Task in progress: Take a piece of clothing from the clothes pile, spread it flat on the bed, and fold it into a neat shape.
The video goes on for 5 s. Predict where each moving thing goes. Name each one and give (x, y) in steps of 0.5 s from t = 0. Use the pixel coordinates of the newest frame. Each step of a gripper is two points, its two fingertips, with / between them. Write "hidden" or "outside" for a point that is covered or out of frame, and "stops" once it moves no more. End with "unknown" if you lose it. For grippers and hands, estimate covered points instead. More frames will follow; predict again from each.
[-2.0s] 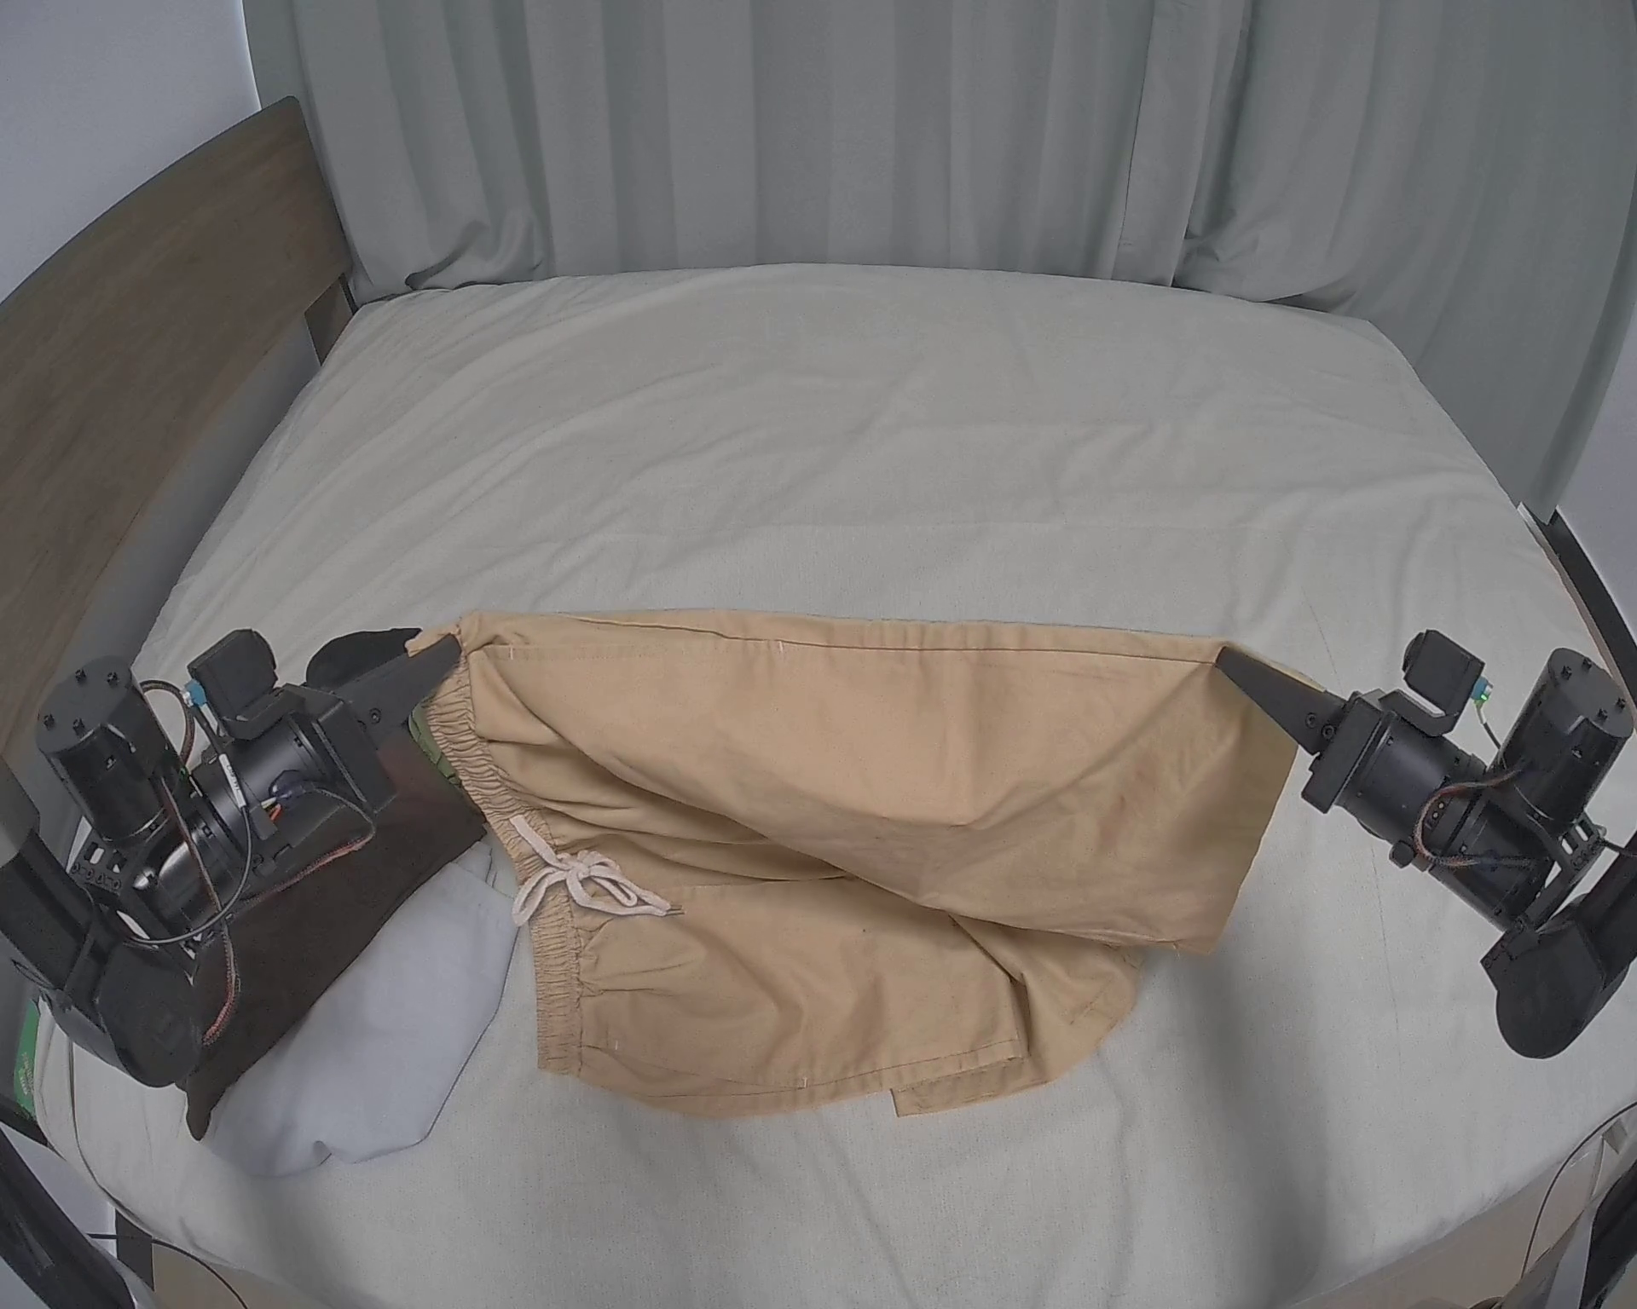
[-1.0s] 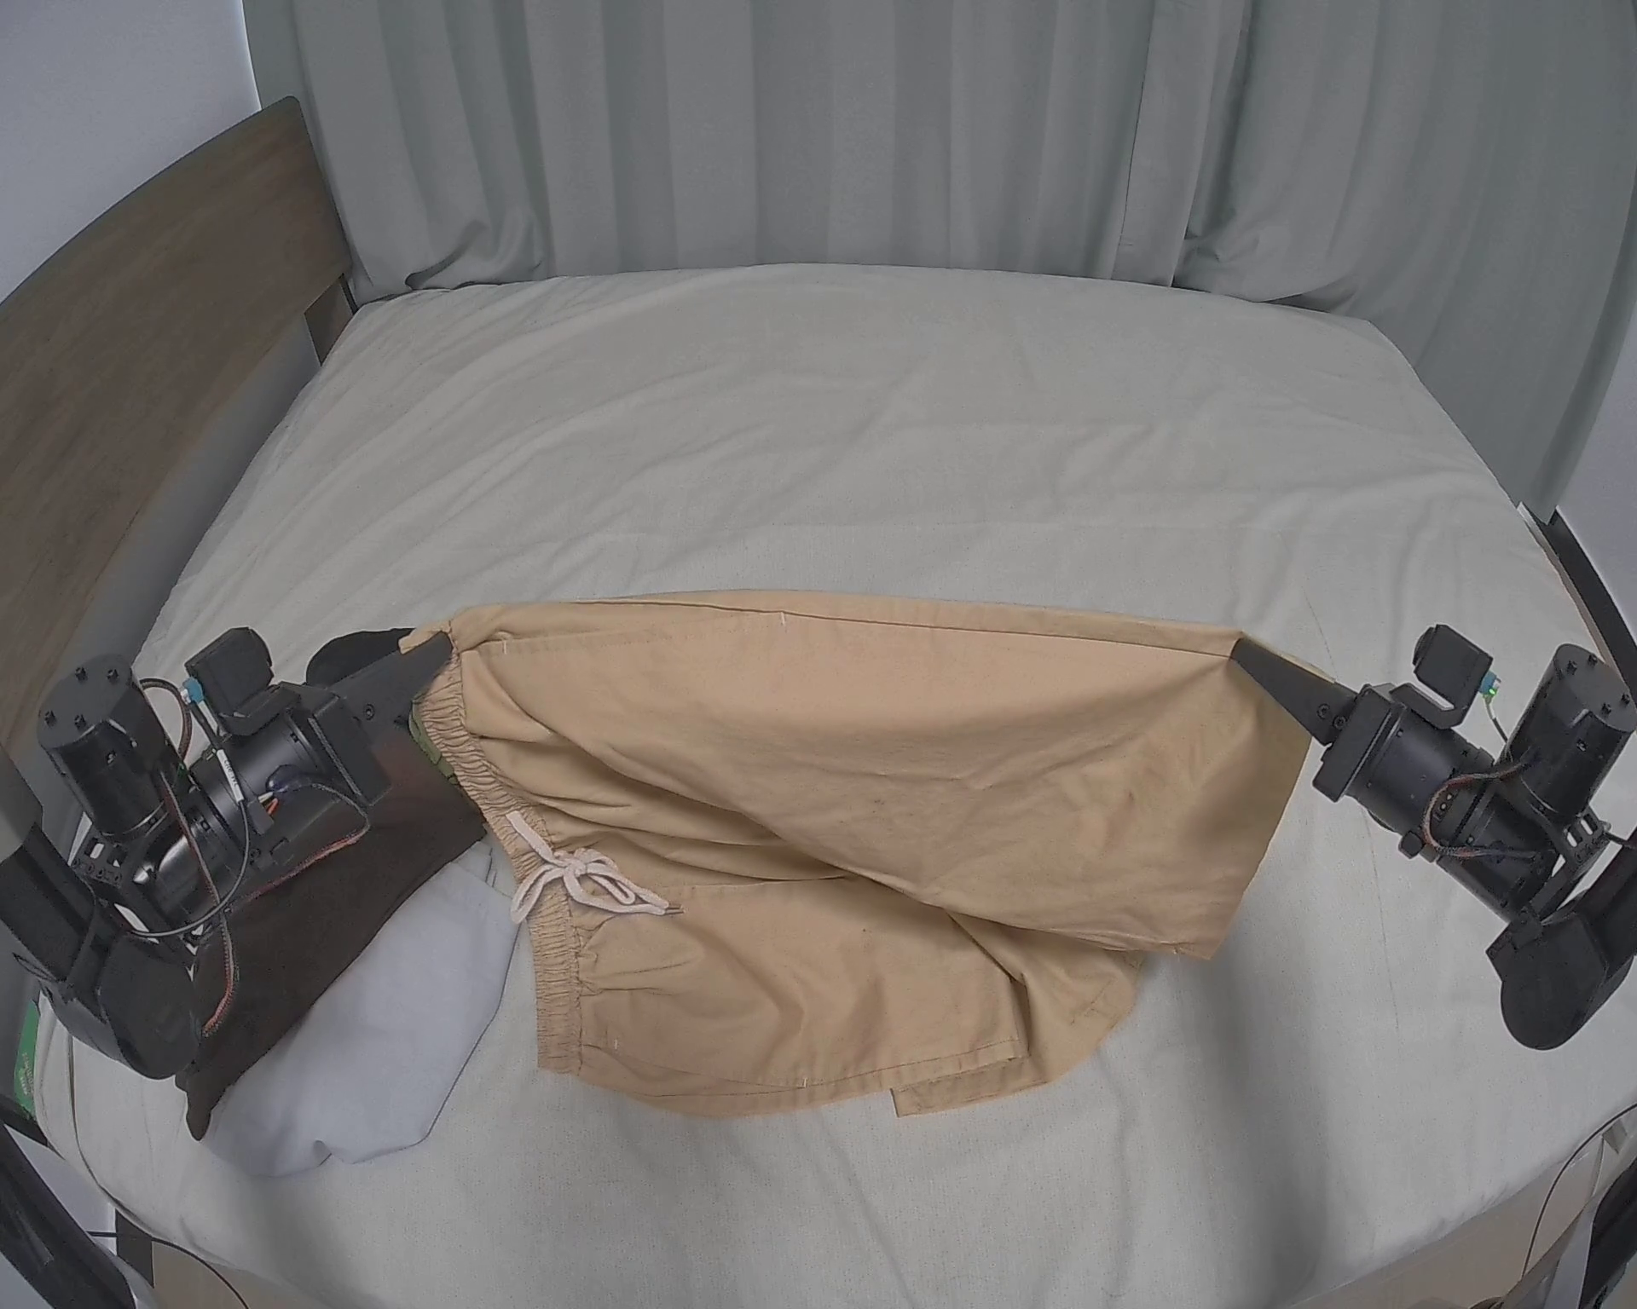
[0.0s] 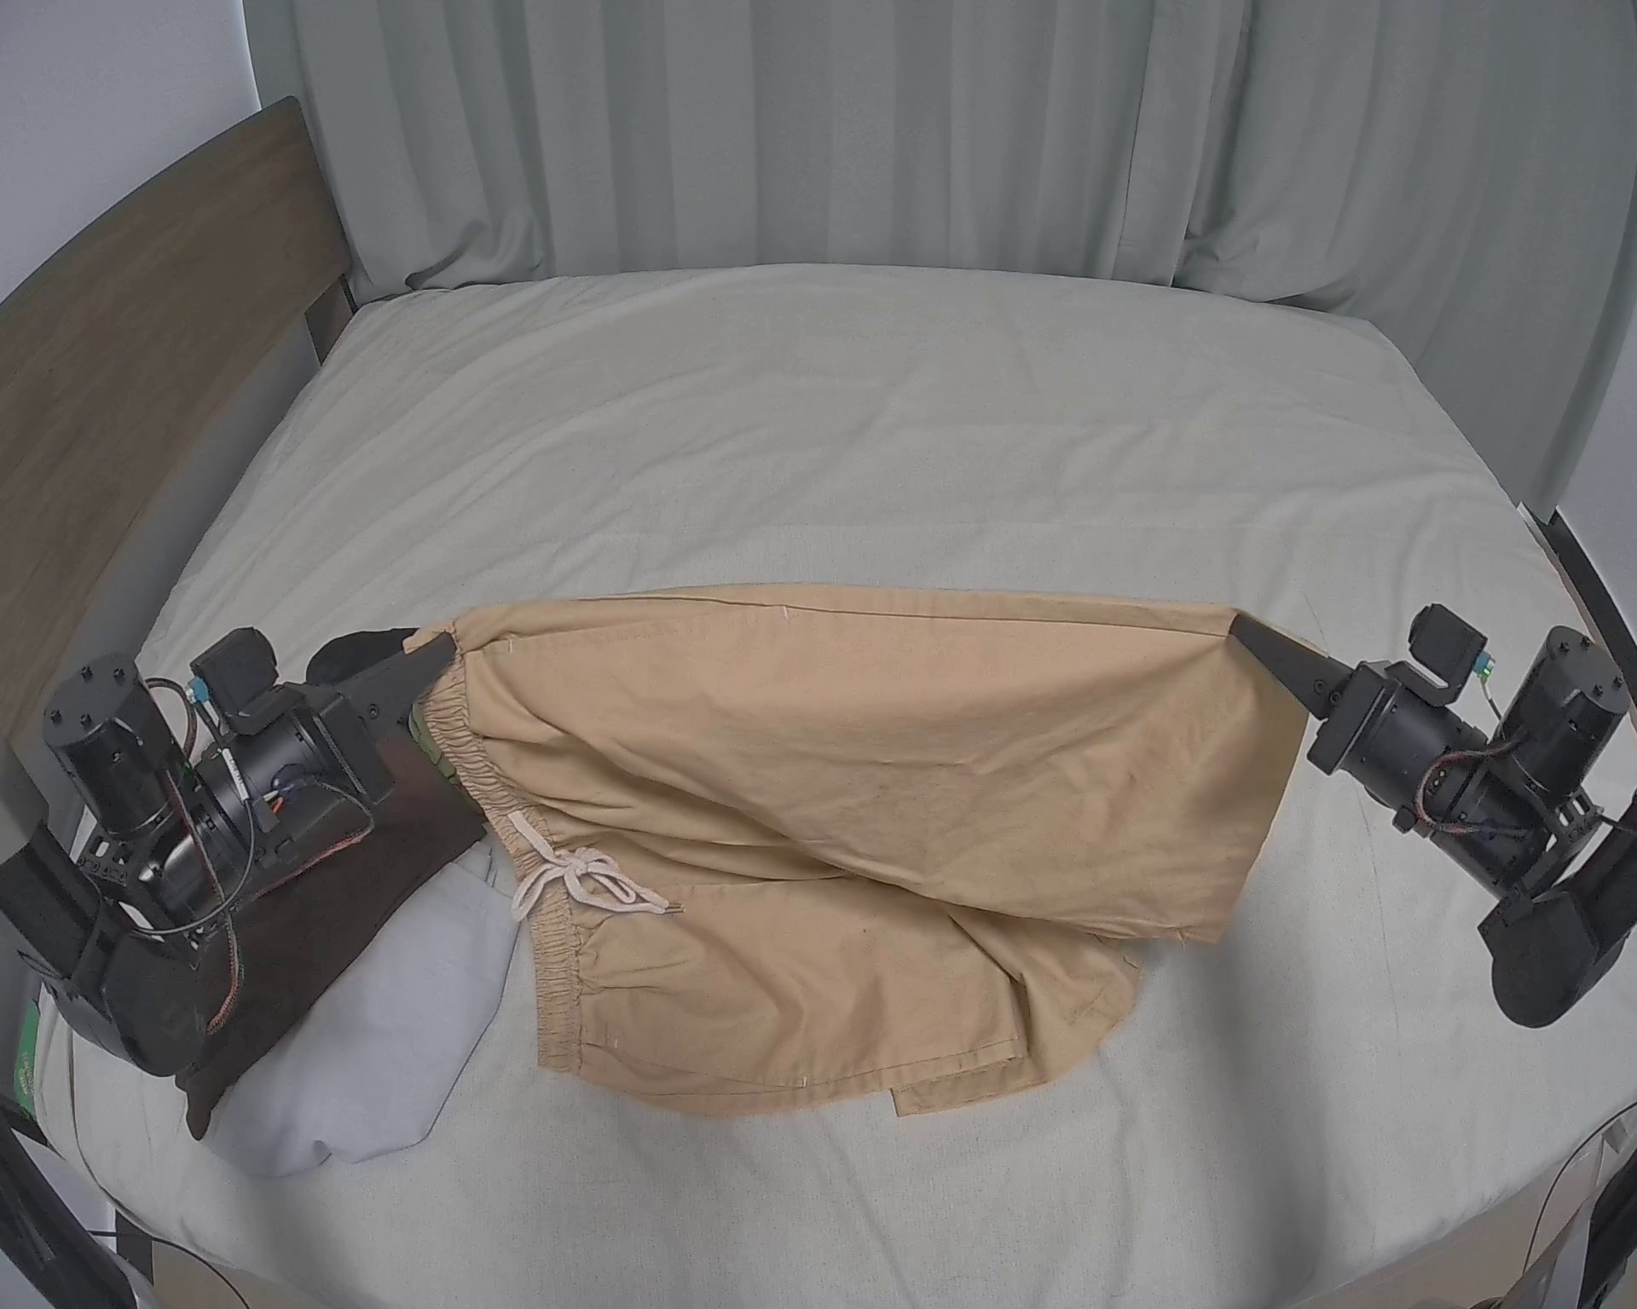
tan drawstring shorts: (854, 816) (842, 809) (833, 802) (832, 799) (833, 801) (834, 803) (821, 816) (821, 841) stops
robot's left gripper: (443, 647)/(447, 647) (463, 631)/(467, 631) (484, 620)/(489, 620) (508, 603)/(512, 602) (528, 604)/(532, 603) (533, 611)/(537, 610) (518, 622)/(567, 600) (512, 647)/(582, 615) (486, 756)/(554, 742) (409, 761)/(441, 837) (386, 749)/(434, 870)
robot's right gripper: (1241, 617)/(1243, 617) (1195, 564)/(1197, 564) (1152, 542)/(1155, 542) (1130, 533)/(1133, 533) (1112, 533)/(1114, 533) (1098, 539)/(1101, 539) (1075, 543)/(1125, 545) (1079, 596)/(1143, 591) (1086, 673)/(1156, 660) (1109, 761)/(1178, 733) (1117, 791)/(1185, 761)

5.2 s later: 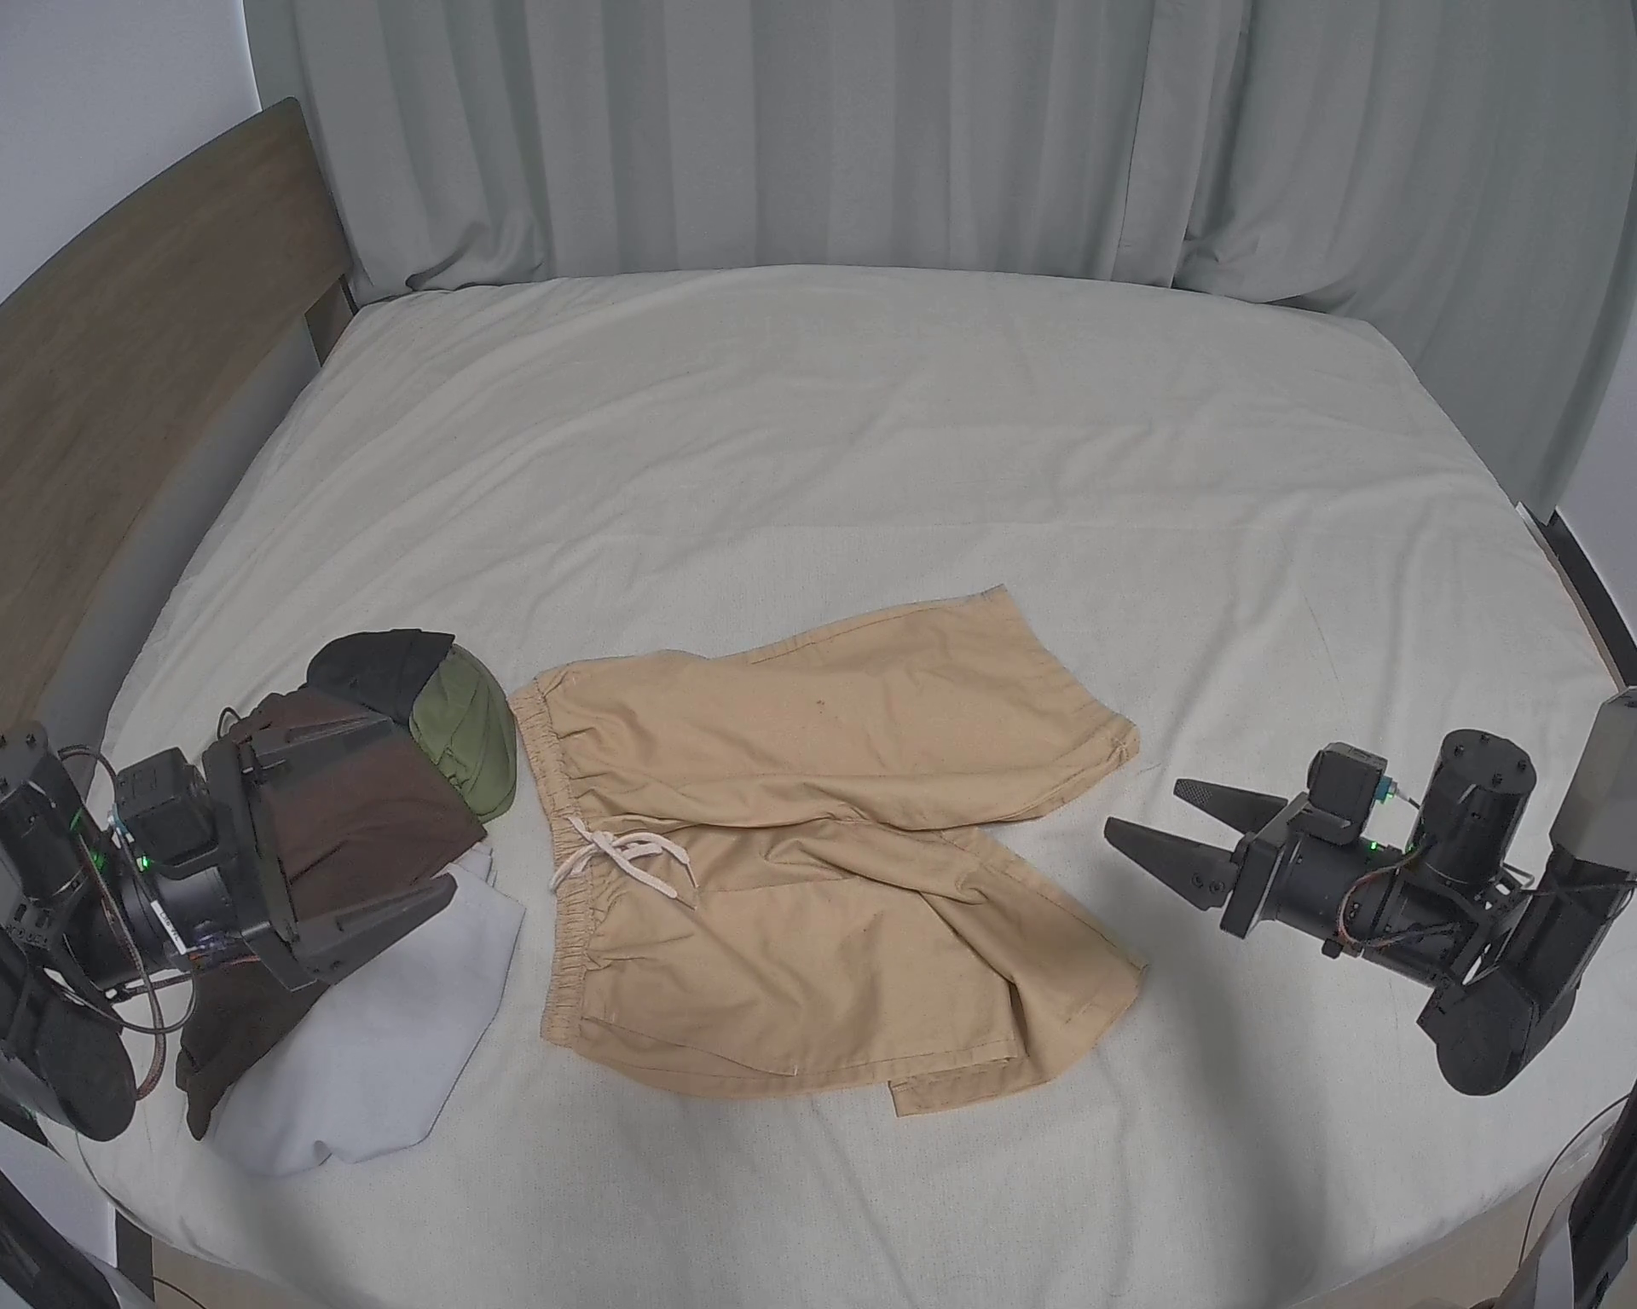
robot's left gripper: (388, 729)/(447, 881) (410, 757)/(467, 901) (419, 785)/(476, 923) (426, 811)/(483, 935) (424, 801)/(480, 928) (419, 795)/(476, 924) (419, 796)/(476, 925) (419, 795)/(476, 923) (422, 787)/(479, 919) (424, 769)/(481, 906) (441, 799)/(497, 936)
robot's right gripper: (1112, 822)/(1180, 784) (1111, 931)/(1177, 894) (1114, 967)/(1181, 938) (1123, 987)/(1187, 977) (1099, 968)/(1159, 984) (1076, 933)/(1135, 969) (1113, 931)/(1116, 933) (1118, 880)/(1122, 883) (1135, 834)/(1139, 837) (1144, 777)/(1148, 779) (1118, 775)/(1168, 805)

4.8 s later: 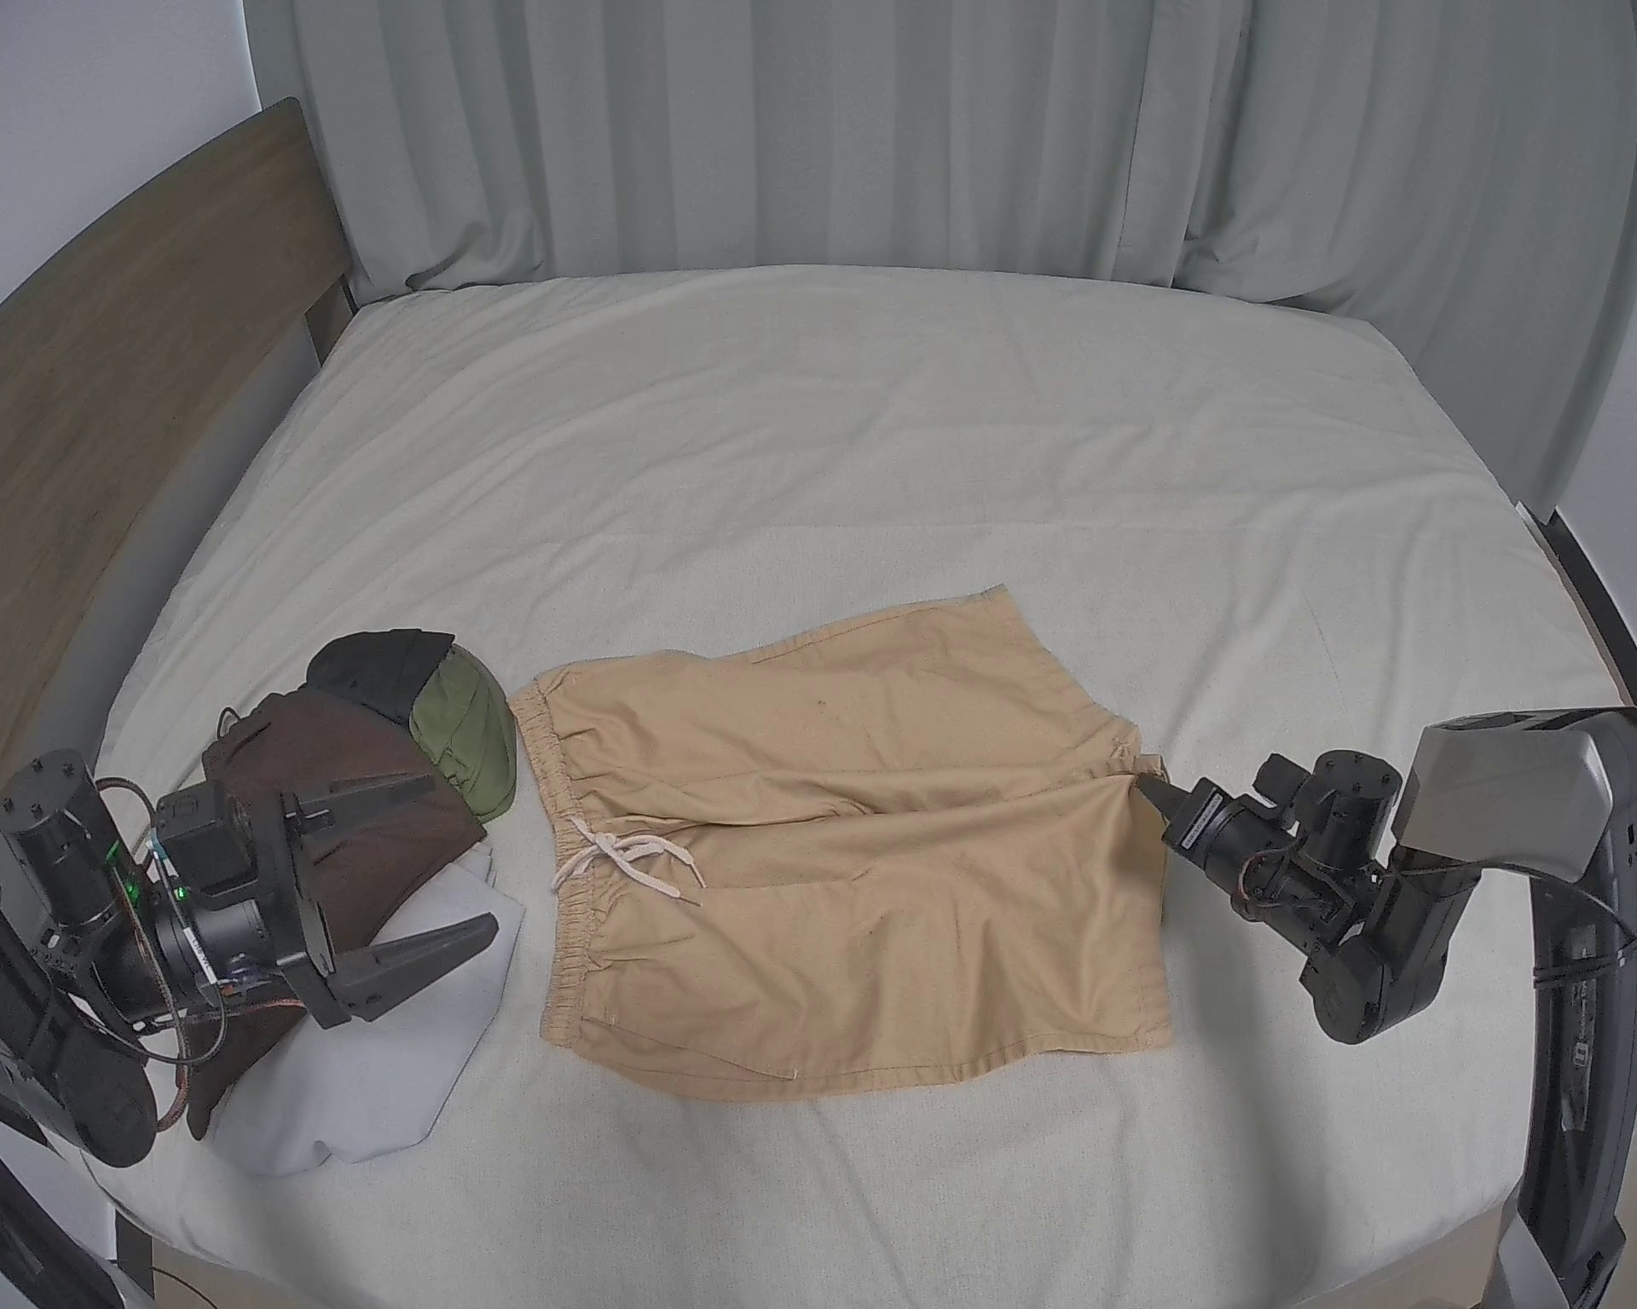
robot's left gripper: (432, 785)/(488, 923) (462, 827)/(518, 947) (480, 859)/(536, 963) (488, 888)/(543, 982) (480, 913)/(549, 958) (501, 959)/(569, 996) (518, 997)/(585, 1019) (529, 1009)/(595, 1013) (557, 1014)/(623, 1007) (565, 1019)/(618, 1014) (587, 1014)/(591, 1014)
robot's right gripper: (1142, 775)/(1151, 781) (1096, 794)/(1166, 817) (1096, 812)/(1169, 812) (1047, 882)/(1125, 864) (1044, 893)/(1121, 875) (1043, 896)/(1121, 878) stops

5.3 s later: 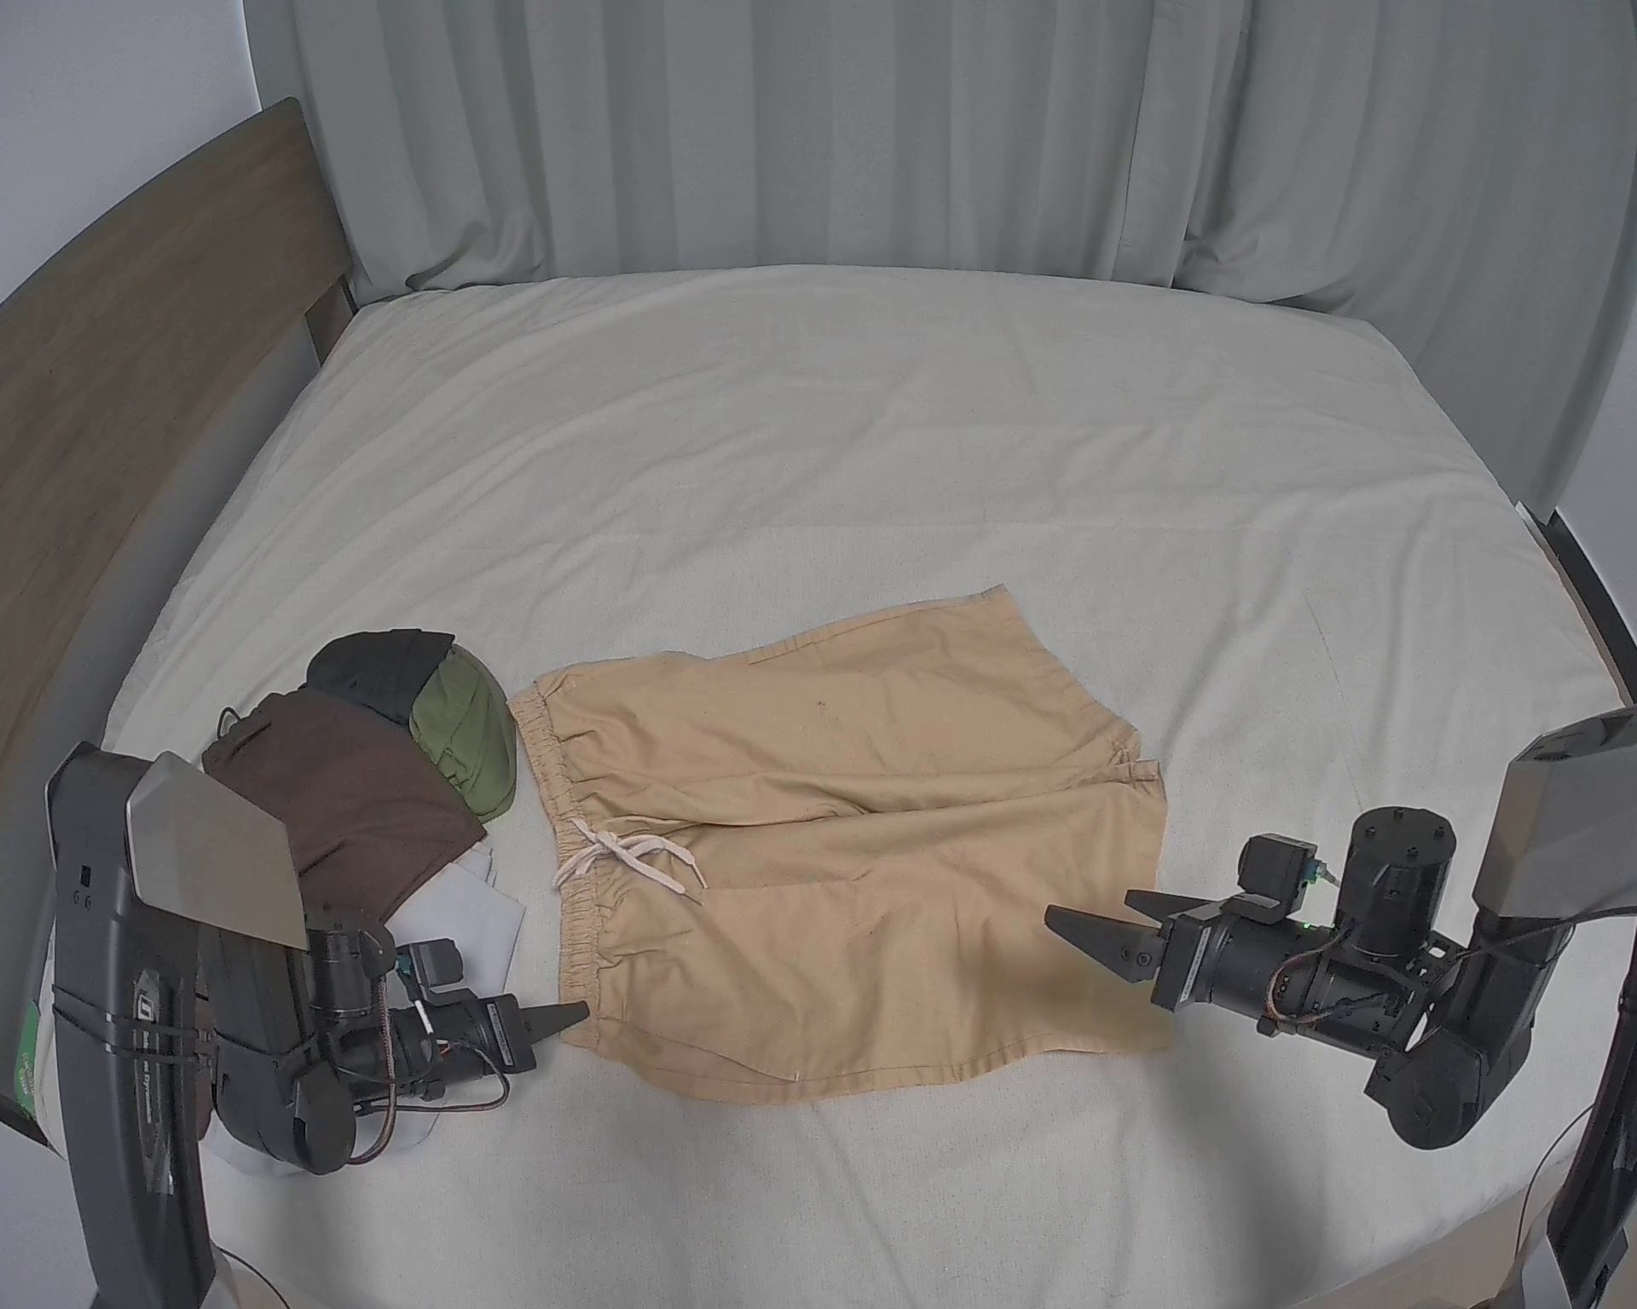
robot's left gripper: (581, 1012)/(586, 1011) (546, 1027)/(612, 1022) (586, 1034)/(594, 1034) (587, 1032)/(592, 1032) (588, 1032)/(593, 1032) (587, 1032)/(593, 1032) (587, 1033)/(593, 1032) (587, 1033)/(593, 1033) (587, 1032)/(593, 1032) (581, 1032)/(586, 1032) (555, 1057)/(560, 1058)
robot's right gripper: (1052, 908)/(1130, 891) (1050, 917)/(1129, 896) (1050, 918)/(1129, 898) (1094, 995)/(1169, 957) (1121, 1039)/(1194, 1007) (1123, 1035)/(1190, 1020) (1110, 1027)/(1173, 1022) (1104, 1027)/(1166, 1024) (1131, 1020)/(1135, 1020) (1138, 1026)/(1142, 1026) (1151, 1066)/(1155, 1064)

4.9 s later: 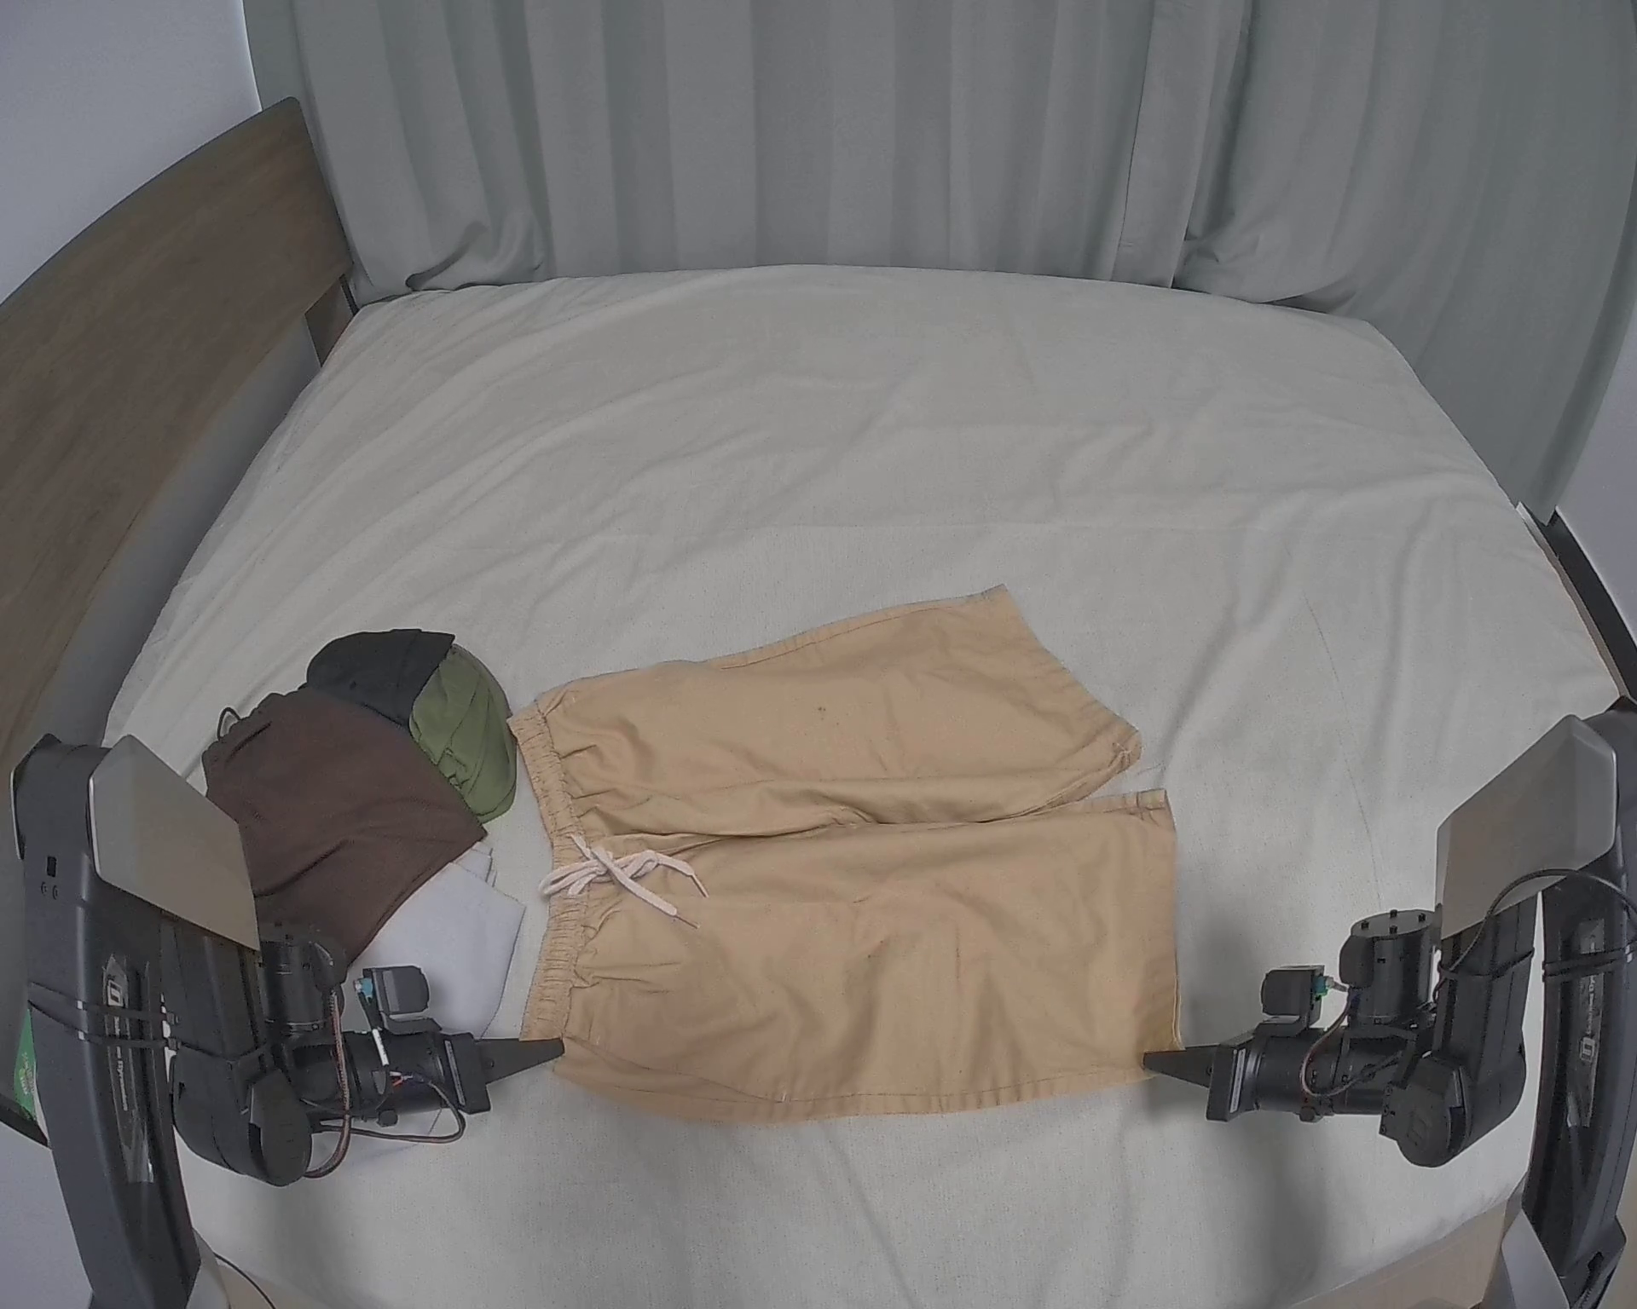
tan drawstring shorts: (847, 869) (849, 892) (852, 914) (852, 928) (851, 926) (846, 911) (842, 894) (842, 887) (840, 874) (837, 854) (834, 833)
robot's left gripper: (558, 1049)/(562, 1050) (550, 1084)/(555, 1085) (545, 1130)/(550, 1132) (545, 1163)/(549, 1166) (550, 1153)/(554, 1156) (552, 1081)/(556, 1083) (551, 1037)/(555, 1039) (550, 1026)/(554, 1028) (546, 1006)/(550, 1008) (539, 973)/(543, 975) (527, 942)/(530, 942)
robot's right gripper: (1148, 1055)/(1152, 1054) (1158, 1091)/(1162, 1089) (1162, 1118)/(1165, 1115) (1168, 1128)/(1172, 1125) (1166, 1105)/(1169, 1102) (1162, 1037)/(1165, 1035) (1163, 973)/(1166, 971) (1166, 959)/(1169, 957) (1169, 941)/(1172, 938) (1174, 902)/(1177, 900) (1176, 841)/(1179, 839)

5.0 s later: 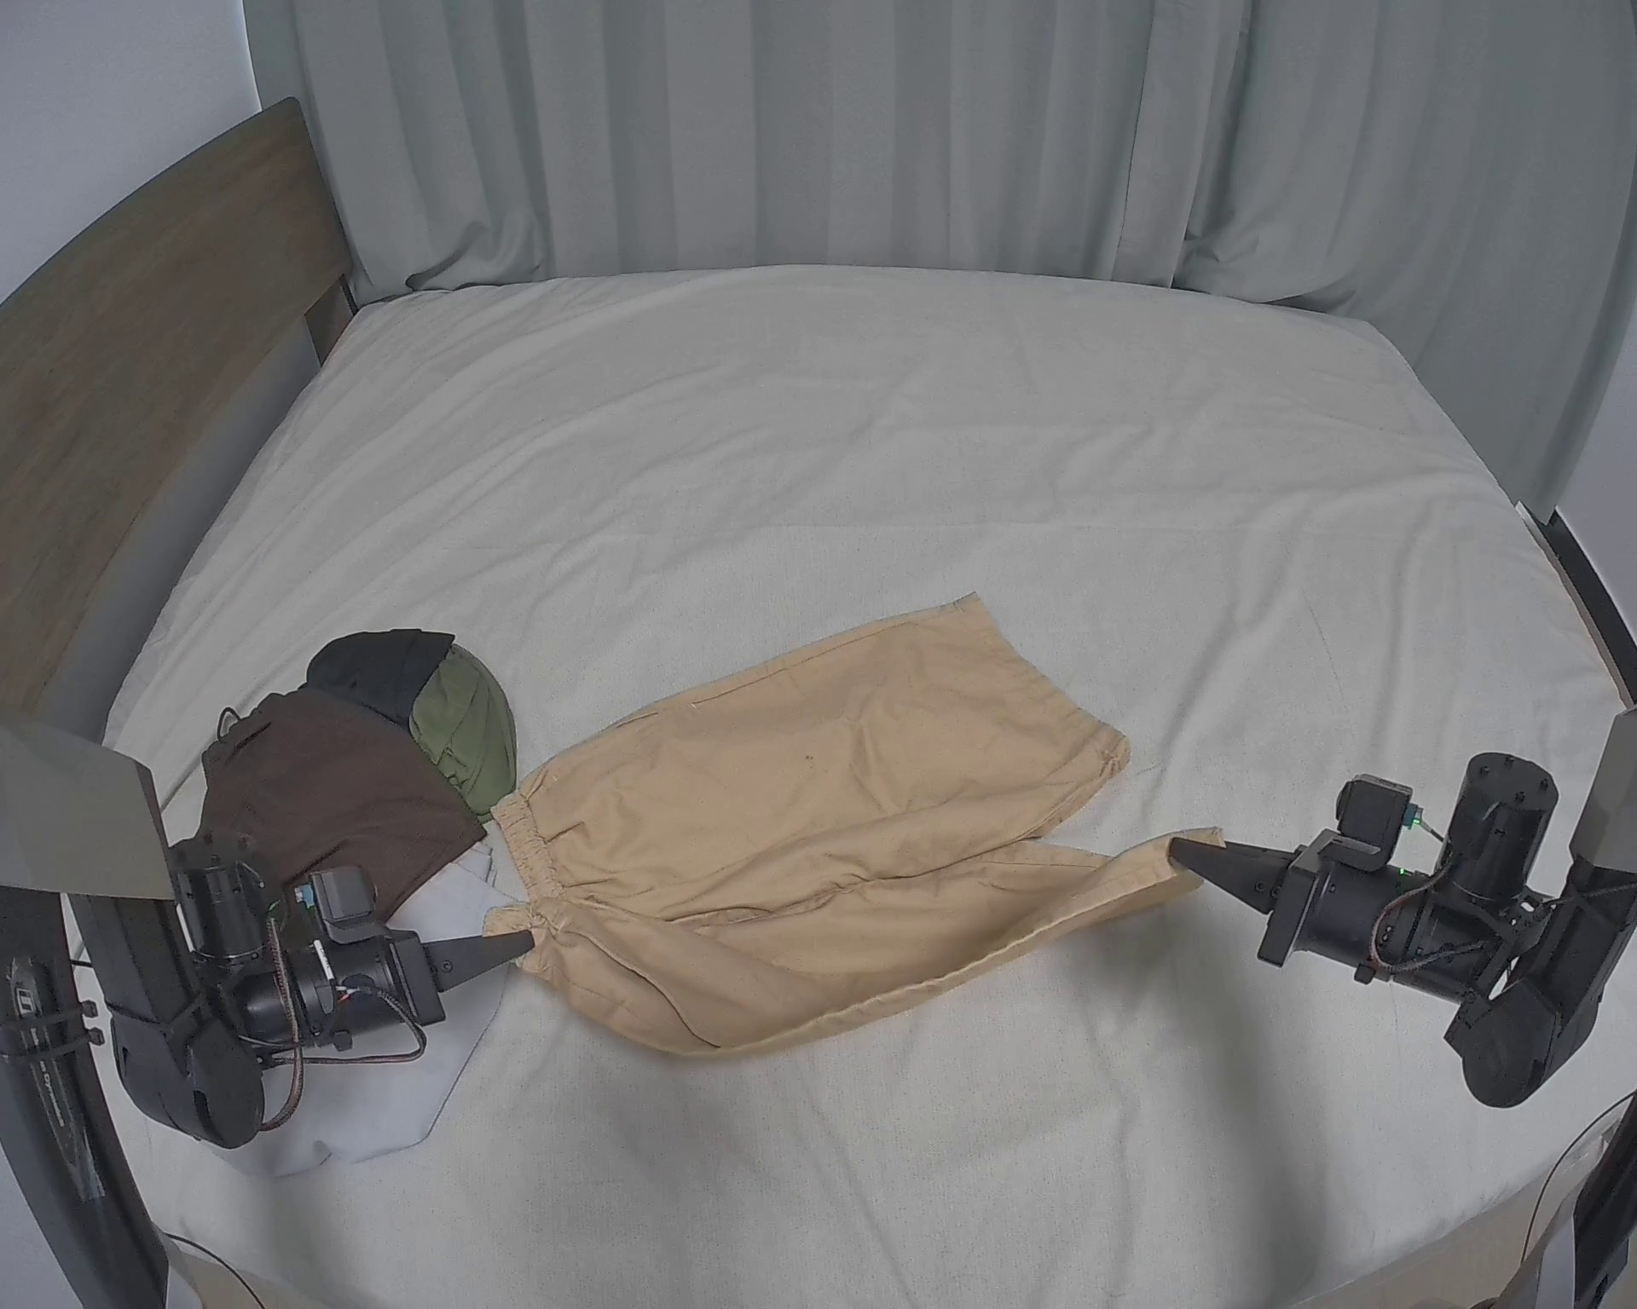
tan drawstring shorts: (834, 833) (835, 822) (836, 810) (838, 800) (839, 792) (838, 786) stops
robot's left gripper: (527, 942)/(530, 942) (519, 915)/(523, 915) (512, 899)/(516, 899) (500, 885)/(504, 884) (492, 872)/(496, 872) (490, 861)/(493, 861) (491, 851)/(495, 850) (494, 825)/(498, 823) (502, 825)/(507, 823) stops
robot's right gripper: (1176, 841)/(1179, 839) (1175, 804)/(1179, 802) (1166, 761)/(1169, 759) (1161, 731)/(1164, 730) (1150, 691)/(1154, 690) (1140, 659)/(1143, 658) (1107, 591)/(1111, 591) (1093, 565)/(1097, 565) (1072, 563)/(1076, 563) (1059, 576)/(1063, 575) (1045, 582)/(1049, 582)

